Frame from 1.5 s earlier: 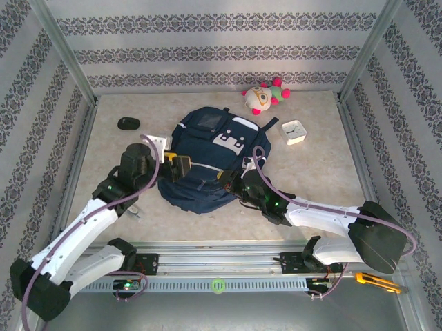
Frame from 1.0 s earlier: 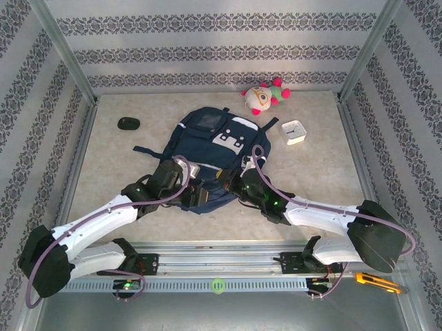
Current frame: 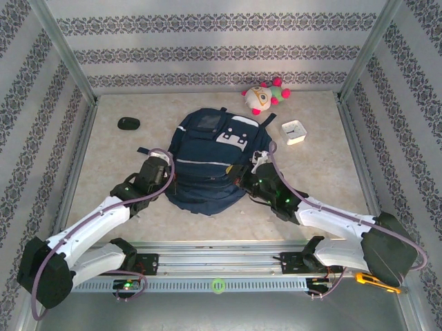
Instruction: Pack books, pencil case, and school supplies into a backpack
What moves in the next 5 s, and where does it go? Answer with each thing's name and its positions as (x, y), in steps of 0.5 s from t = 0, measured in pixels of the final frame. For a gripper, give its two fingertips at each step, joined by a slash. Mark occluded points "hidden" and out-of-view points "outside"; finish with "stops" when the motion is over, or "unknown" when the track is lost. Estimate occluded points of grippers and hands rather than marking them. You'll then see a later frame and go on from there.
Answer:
navy blue backpack: (215, 159) (215, 159) (215, 159) (214, 157) (213, 155) (213, 159) (213, 160) (213, 160) (216, 161) (220, 163) (223, 165)
left gripper: (175, 181)/(175, 185) (192, 182)/(191, 188) (209, 184)/(207, 191) (207, 179)/(205, 186) (200, 178)/(198, 184) (204, 183)/(201, 188) (205, 183)/(202, 188) (205, 182)/(202, 188) (198, 179)/(196, 185) (189, 176)/(187, 182) (190, 176)/(188, 183)
right gripper: (228, 168)/(227, 174) (225, 165)/(225, 171) (223, 163)/(222, 169) (222, 160)/(221, 166) (220, 163)/(220, 169) (213, 173)/(214, 179) (212, 178)/(214, 184) (213, 178)/(215, 184) (221, 175)/(223, 181) (230, 172)/(232, 178) (220, 176)/(222, 182)

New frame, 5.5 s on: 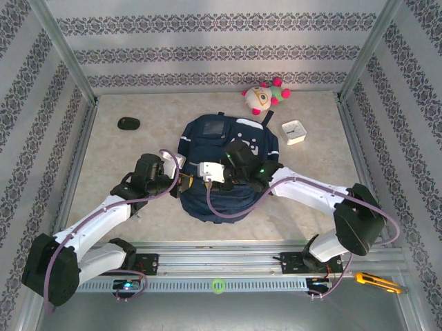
small clear stationery case: (128, 208) (128, 208) (128, 208) (128, 208) (128, 208) (128, 208) (128, 208) (129, 206) (136, 199) (162, 188) (188, 176)
left gripper: (193, 178)/(191, 184) (189, 169)/(188, 175) (191, 159)/(191, 166) (170, 152)/(172, 164) (150, 171)/(151, 185) (146, 191)/(125, 218) (147, 199)/(128, 223) (145, 204)/(134, 219) (148, 196)/(138, 210) (172, 183)/(164, 196) (196, 169)/(191, 182)
right gripper: (206, 182)/(208, 188) (210, 174)/(212, 180) (215, 171)/(218, 176) (210, 167)/(214, 173) (206, 169)/(209, 175) (205, 170)/(208, 176) (204, 171)/(208, 177) (205, 171)/(208, 177) (206, 169)/(210, 175) (209, 163)/(212, 170) (212, 156)/(214, 164)

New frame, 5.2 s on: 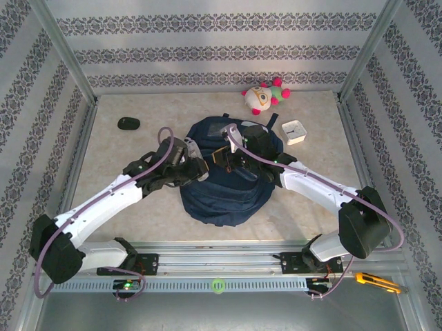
small clear stationery case: (198, 172) (210, 171) (215, 168) (217, 170) (219, 171) (220, 172) (220, 172) (220, 172) (220, 172) hidden hidden
left gripper: (206, 164)/(201, 176) (217, 165)/(211, 176) (218, 164)/(212, 174) (214, 163)/(210, 172) (211, 161)/(208, 171) (209, 161)/(207, 170) (208, 167)/(206, 176) (210, 175)/(207, 183) (212, 173)/(210, 182) (212, 173)/(209, 182) (210, 174)/(207, 183)

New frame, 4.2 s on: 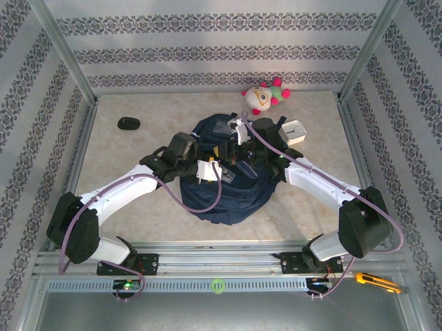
navy blue backpack: (232, 168) (232, 168) (232, 168) (232, 168) (231, 168) (231, 167) (226, 168) (222, 169) stops
left gripper: (213, 172)/(211, 181) (211, 173)/(208, 183) (209, 174)/(206, 184) (207, 175)/(203, 185) (206, 180)/(203, 188) (204, 184)/(202, 192) (202, 185)/(200, 193) (195, 181)/(192, 190) (192, 189)/(189, 195) stops
right gripper: (214, 148)/(216, 156) (216, 152)/(218, 160) (218, 157)/(220, 164) (220, 161)/(222, 168) (231, 168)/(232, 175) (242, 175)/(242, 183) (246, 172)/(247, 180) (240, 174)/(242, 183) (243, 175)/(244, 183) (244, 180)/(245, 187) (244, 189)/(243, 196)

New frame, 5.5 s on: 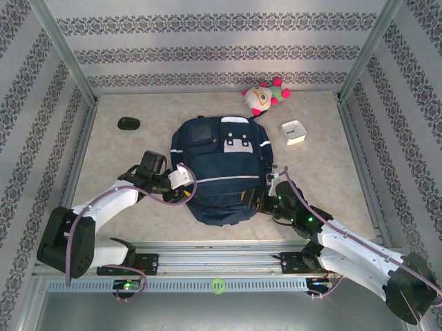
navy blue backpack: (222, 169) (222, 169) (222, 169) (221, 169) (220, 170) (217, 171) (205, 169) (202, 161) stops
left gripper: (191, 193)/(187, 198) (192, 187)/(188, 192) (192, 182)/(188, 188) (192, 183)/(188, 188) (192, 186)/(188, 192) (194, 192)/(189, 198) (200, 204)/(195, 210) (194, 190)/(191, 195) (197, 182)/(193, 187) (202, 177)/(198, 182) (208, 177)/(203, 182)
right gripper: (243, 193)/(242, 200) (242, 193)/(240, 200) (243, 193)/(241, 200) (243, 194)/(242, 201) (239, 194)/(237, 200) (237, 192)/(235, 199) (243, 173)/(240, 179) (244, 154)/(242, 160) (243, 166)/(243, 174) (236, 187)/(237, 195) (215, 194)/(217, 203)

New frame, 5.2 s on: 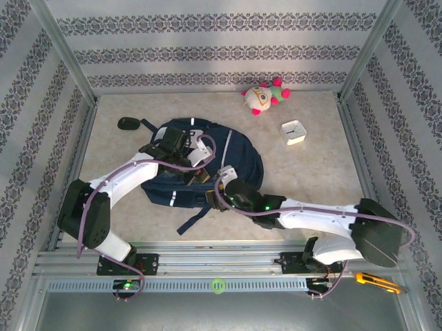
navy blue backpack: (201, 163) (202, 165) (201, 165) (200, 165) (200, 165) (198, 165) (196, 165) (191, 164) (191, 164) (193, 164) (198, 163)
left gripper: (209, 177)/(204, 181) (211, 177)/(206, 181) (212, 177)/(207, 182) (211, 177)/(207, 182) (211, 176)/(206, 181) (209, 176)/(204, 181) (207, 176)/(202, 181) (196, 178)/(190, 184) (192, 179)/(187, 189) (170, 170)/(170, 180) (178, 152)/(178, 161)
right gripper: (206, 194)/(209, 203) (209, 183)/(211, 191) (224, 180)/(225, 189) (222, 178)/(223, 187) (220, 180)/(222, 188) (225, 177)/(227, 184) (235, 170)/(235, 178) (237, 170)/(239, 179) (229, 162)/(230, 170) (220, 163)/(219, 171) (207, 177)/(206, 185)

